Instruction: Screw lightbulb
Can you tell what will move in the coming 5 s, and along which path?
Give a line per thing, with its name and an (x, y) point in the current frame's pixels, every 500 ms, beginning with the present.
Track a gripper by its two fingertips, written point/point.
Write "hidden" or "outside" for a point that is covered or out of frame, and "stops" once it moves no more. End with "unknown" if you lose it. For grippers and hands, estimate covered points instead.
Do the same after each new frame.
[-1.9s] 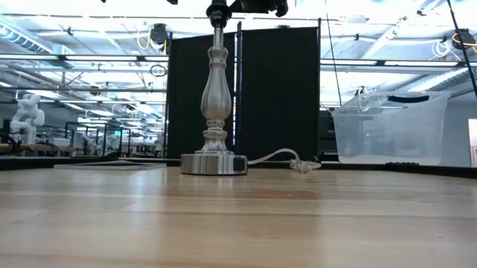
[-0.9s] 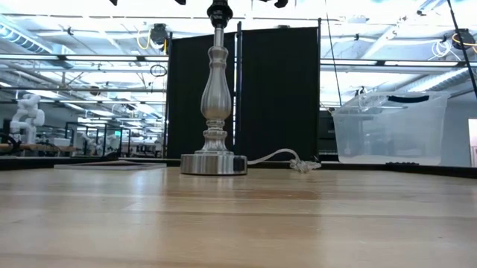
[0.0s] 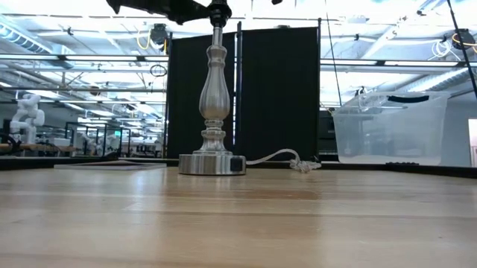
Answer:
robot's left gripper: (209, 12)/(209, 12) outside outside outside outside outside (198, 15)/(198, 15) outside outside (153, 14)/(153, 13) (150, 29)/(150, 28)
robot's right gripper: outside (232, 5)/(232, 5) outside outside outside outside (218, 3)/(218, 3) outside outside (298, 5)/(298, 5) (336, 31)/(336, 31)

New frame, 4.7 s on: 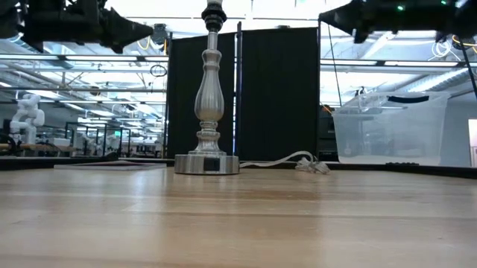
robot's left gripper: (154, 31)/(154, 30) (144, 29)/(144, 28) (135, 49)/(134, 48) (137, 65)/(136, 64) (136, 63)/(136, 62) (133, 64)/(132, 63) (129, 63)/(129, 63) (130, 70)/(130, 69) stops
robot's right gripper: (311, 16)/(311, 16) (345, 37)/(345, 37) (347, 55)/(347, 55) (352, 71)/(352, 71) (354, 70)/(354, 70) (354, 73)/(354, 73) (359, 76)/(359, 76) stops

